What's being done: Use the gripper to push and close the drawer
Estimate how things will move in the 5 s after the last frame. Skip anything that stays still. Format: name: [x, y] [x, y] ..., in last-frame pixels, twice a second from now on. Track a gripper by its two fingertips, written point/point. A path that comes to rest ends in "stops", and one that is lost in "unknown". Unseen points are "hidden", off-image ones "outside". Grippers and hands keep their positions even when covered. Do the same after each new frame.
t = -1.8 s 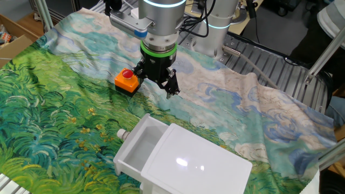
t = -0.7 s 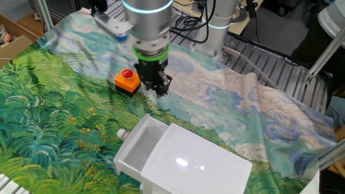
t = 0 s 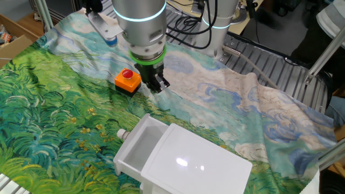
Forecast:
gripper: [155, 91]/[155, 91] [153, 89]/[153, 89] [143, 92]/[143, 92] [136, 99]/[136, 99] [130, 110]/[130, 110] [132, 110]/[132, 110] [135, 110]/[135, 110] [135, 109]/[135, 109] [136, 108]/[136, 108] [134, 110]/[134, 110] [132, 116]/[132, 116]

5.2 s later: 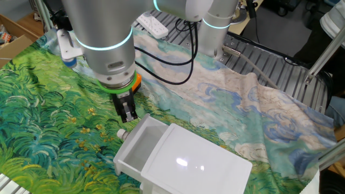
gripper: [128, 120]/[128, 120] [126, 121]/[126, 121] [131, 119]/[131, 119] [129, 123]/[129, 123] [130, 121]/[130, 121] [129, 122]/[129, 122] [129, 122]/[129, 122] [130, 123]/[130, 123] [130, 123]/[130, 123] [132, 126]/[132, 126] [135, 128]/[135, 128]

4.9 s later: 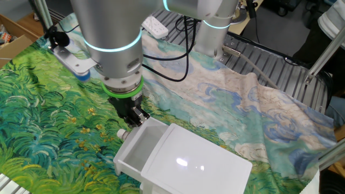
white plastic drawer with knob: [168, 161] [169, 162] [174, 164] [179, 167] [182, 168] [185, 169] [188, 171] [194, 174] stops
gripper: [133, 127]/[133, 127] [135, 129]/[135, 129] [138, 132]/[138, 132] [145, 135]/[145, 135] [147, 136]/[147, 136] [150, 135]/[150, 135] [154, 136]/[154, 136] [160, 136]/[160, 136] [163, 137]/[163, 137] [161, 132]/[161, 132] [154, 118]/[154, 118]

